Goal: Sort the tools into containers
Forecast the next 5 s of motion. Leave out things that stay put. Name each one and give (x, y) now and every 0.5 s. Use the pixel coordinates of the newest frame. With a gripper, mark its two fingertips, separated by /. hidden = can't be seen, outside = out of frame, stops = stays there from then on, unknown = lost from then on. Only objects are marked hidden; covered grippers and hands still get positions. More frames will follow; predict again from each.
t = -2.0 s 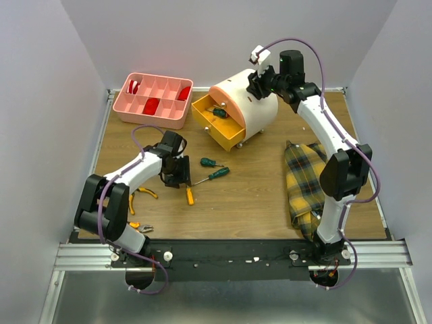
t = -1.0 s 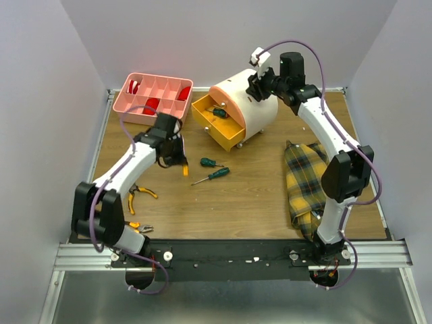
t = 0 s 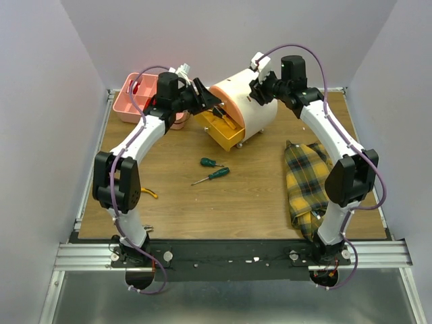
long green screwdriver: (211, 176) (211, 176) (211, 176) (211, 176) (212, 182) (213, 136) (200, 92) (209, 107) (217, 117) (216, 113) (216, 112)
round white drawer cabinet: (244, 106) (244, 106) (244, 106) (241, 104) (237, 101) stops
robot's left gripper: (212, 105)/(220, 100) (205, 150)/(211, 157) (209, 165)/(213, 173) (212, 172)/(216, 178) (213, 182)/(214, 183) (217, 135)/(218, 136) (200, 91)/(201, 90) (203, 106)/(208, 100) (200, 105)/(210, 104) (199, 150)/(201, 163) (208, 157)/(208, 170)
robot's right gripper: (250, 95)/(256, 87) (250, 95)/(256, 87) (250, 96)/(257, 88) (252, 100)/(258, 92) (253, 113)/(259, 106) (253, 118)/(258, 111) (254, 121)/(259, 114) (254, 122)/(260, 114) stops

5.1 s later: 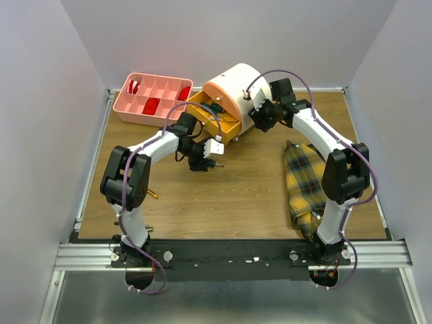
stubby green screwdriver: (211, 163) (211, 163) (213, 143) (211, 97) (205, 98) (217, 119) (217, 121) (219, 120) (229, 117) hidden hidden
yellow drawer: (214, 118) (214, 118) (214, 118) (214, 118) (214, 118) (214, 118) (214, 118) (215, 118) (225, 117) (227, 115) (226, 113)
robot's left gripper: (209, 158)/(208, 170) (208, 160)/(208, 166) (213, 139)/(214, 146) (199, 97)/(203, 97) (202, 102)/(205, 98) (202, 100)/(211, 87) (186, 117)/(186, 117) (200, 120)/(200, 120) (215, 116)/(215, 116) (221, 109)/(221, 109) (202, 111)/(206, 109)
robot's right gripper: (256, 126)/(261, 118) (257, 128)/(263, 120) (257, 128)/(263, 120) (257, 127)/(263, 119) (258, 127)/(263, 119) (255, 107)/(261, 98) (274, 64)/(274, 64) (277, 78)/(277, 78) (267, 95)/(267, 95) (267, 104)/(267, 104) (281, 95)/(281, 95)

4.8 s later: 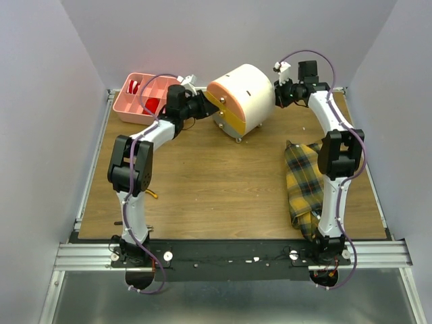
grey drawer: (225, 125) (225, 125) (225, 125) (225, 125) (225, 125) (224, 125) (219, 126) (213, 127) stops
robot's left gripper: (214, 109)/(217, 108) (205, 116)/(210, 111) (216, 135)/(221, 130) (220, 132)/(225, 129) (218, 126)/(222, 124) (221, 125)/(223, 123) (204, 132)/(205, 131) (194, 141)/(199, 137) (149, 156)/(158, 154) (151, 205)/(160, 199) (151, 195)/(159, 189)
robot's right gripper: (271, 102)/(271, 102) (287, 78)/(294, 75) (251, 64)/(258, 60) (246, 78)/(251, 74) stops

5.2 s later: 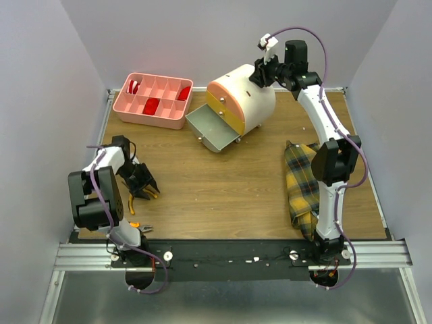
yellow needle-nose pliers: (138, 194) (152, 169) (178, 124) (200, 108) (218, 132) stops
orange and black pliers: (134, 227) (134, 227) (134, 227) (134, 227) (134, 227) (134, 227) (134, 227) (134, 227) (134, 227) (141, 202) (188, 151)
robot's left gripper: (151, 197)/(159, 191) (156, 184)/(156, 184) (190, 127)/(190, 127) (211, 109)/(211, 109) (218, 124)/(219, 118) (189, 115)/(198, 113) (140, 187)/(143, 204) (122, 202)/(120, 219) (124, 212)/(122, 225) (127, 193)/(127, 193) (178, 149)/(178, 149)

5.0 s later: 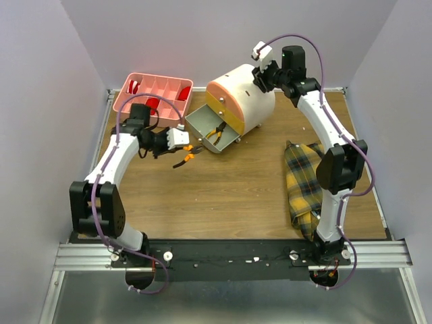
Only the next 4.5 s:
grey drawer: (212, 128) (212, 128) (212, 128) (212, 128) (212, 128) (214, 127) (219, 125) (224, 123) stops
orange and black pliers: (187, 153) (203, 122) (210, 132) (213, 132) (213, 132) (216, 129) hidden hidden hidden hidden
robot's left gripper: (175, 150)/(175, 150) (191, 116)/(191, 116) (201, 111)/(201, 118) (185, 94)/(188, 97) (194, 134)/(194, 134) (203, 129)/(203, 129) (211, 122)/(211, 122) (220, 116)/(220, 116) (215, 127)/(218, 124) (194, 121)/(210, 122)
robot's right gripper: (253, 83)/(258, 77) (255, 84)/(260, 78) (257, 85)/(262, 78) (256, 83)/(262, 77) (256, 83)/(262, 77) (256, 83)/(262, 77) (256, 83)/(262, 77) (256, 83)/(262, 76) (268, 83)/(276, 77) (270, 109)/(289, 96)

